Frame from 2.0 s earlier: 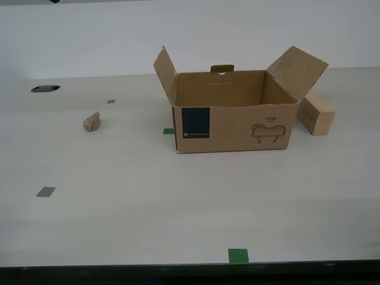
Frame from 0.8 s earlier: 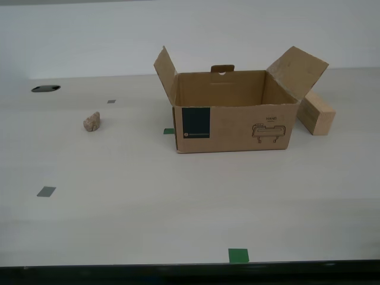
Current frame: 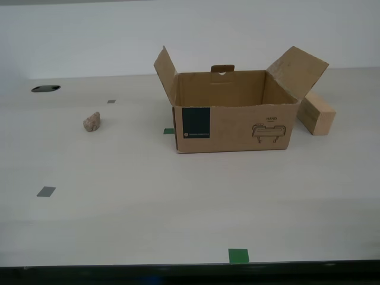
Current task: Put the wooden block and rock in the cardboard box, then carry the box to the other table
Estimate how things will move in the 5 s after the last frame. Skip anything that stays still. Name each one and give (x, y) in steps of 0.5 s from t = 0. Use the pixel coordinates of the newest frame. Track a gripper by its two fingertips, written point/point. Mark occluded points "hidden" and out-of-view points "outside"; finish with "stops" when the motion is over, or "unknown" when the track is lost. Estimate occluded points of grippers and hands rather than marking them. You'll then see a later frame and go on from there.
left gripper: outside (38, 0)/(74, 0) (37, 3)/(73, 0) (36, 6)/(72, 0) (35, 8)/(72, 0) (35, 9)/(71, 0) (35, 10)/(71, 0) (34, 11)/(70, 0) stops
right gripper: outside outside outside outside outside outside (330, 42)/(360, 48) (329, 51)/(357, 56) (321, 67)/(346, 74) (312, 81)/(334, 89) (309, 90)/(330, 99)

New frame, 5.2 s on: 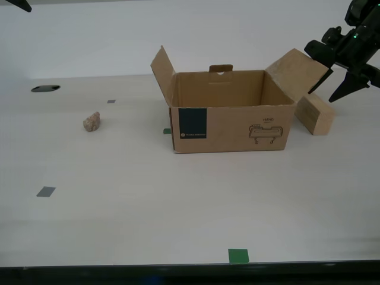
open cardboard box: (232, 107) (226, 107) (223, 107) stops
left gripper: (31, 11)/(68, 0) (52, 45)/(88, 35) (67, 78)/(101, 73) (75, 106)/(107, 105) (73, 114)/(105, 112) (74, 121)/(105, 119) (73, 123)/(105, 122) (73, 121)/(105, 120) (76, 122)/(108, 120) (79, 124)/(111, 122) (80, 125)/(112, 124)
right gripper: (309, 93)/(330, 102) (308, 100)/(330, 107) (309, 103)/(331, 109) (311, 105)/(332, 109) (310, 104)/(333, 110) (310, 104)/(331, 108) (308, 103)/(329, 107) stops

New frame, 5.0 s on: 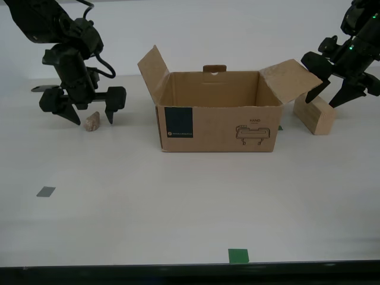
small brown rock: (92, 122) (92, 122) (92, 122) (92, 122) (92, 122) (92, 122) (94, 122) (95, 118) (93, 97) (93, 76) hidden
wooden block: (315, 112) (315, 112) (315, 112) (315, 112) (315, 112) (316, 111) (316, 111) (317, 111) (322, 88) (325, 49) (322, 26)
left gripper: (80, 125)/(112, 123) (83, 126)/(113, 125) (83, 126)/(114, 125) (83, 126)/(114, 125) (83, 126)/(114, 125) (83, 127)/(114, 125) (87, 128)/(108, 127) (89, 125)/(103, 124) (88, 104)/(102, 103) (88, 83)/(102, 81) outside
right gripper: (306, 102)/(330, 107) (306, 103)/(330, 108) (309, 104)/(329, 108) (306, 109)/(331, 113) (306, 111)/(331, 114) (309, 110)/(331, 110) (309, 110)/(330, 109) (310, 110)/(331, 109) (314, 87)/(336, 86) (319, 59)/(342, 59) outside

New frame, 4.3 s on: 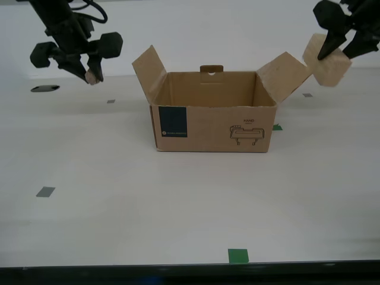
small brown rock: (93, 76) hidden hidden hidden hidden (185, 14) (198, 44) (207, 71) (206, 73) (207, 70) (208, 67)
wooden block: (327, 60) (323, 37) (320, 14) (305, 0) (278, 0) (262, 6) (261, 21) (255, 39) (247, 46) (245, 42) (245, 43)
left gripper: (88, 83)/(102, 81) outside outside outside outside (188, 18)/(198, 17) (198, 49)/(208, 50) (205, 76)/(215, 79) (203, 77)/(213, 81) (204, 75)/(215, 78) (206, 72)/(216, 75)
right gripper: (319, 59)/(342, 59) outside outside outside outside outside outside (249, 42)/(271, 48) (241, 50)/(263, 56) (239, 46)/(261, 52) (238, 46)/(260, 53)

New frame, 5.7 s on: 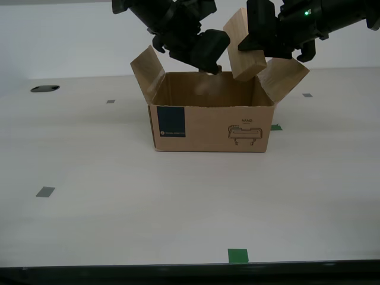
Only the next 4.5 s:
wooden block: (245, 45) (223, 97) (208, 114) stops
left gripper: (204, 69)/(217, 74) (200, 67)/(220, 75) (189, 60)/(209, 61) (173, 17)/(195, 10) outside outside (112, 15)/(132, 8) (114, 30)/(135, 23) (127, 58)/(147, 51) (134, 65)/(154, 58)
right gripper: (238, 48)/(260, 55) (235, 46)/(257, 56) (238, 35)/(261, 47) (273, 1)/(292, 12) outside outside outside (309, 22)/(343, 37) (294, 33)/(323, 49) (273, 55)/(300, 68)

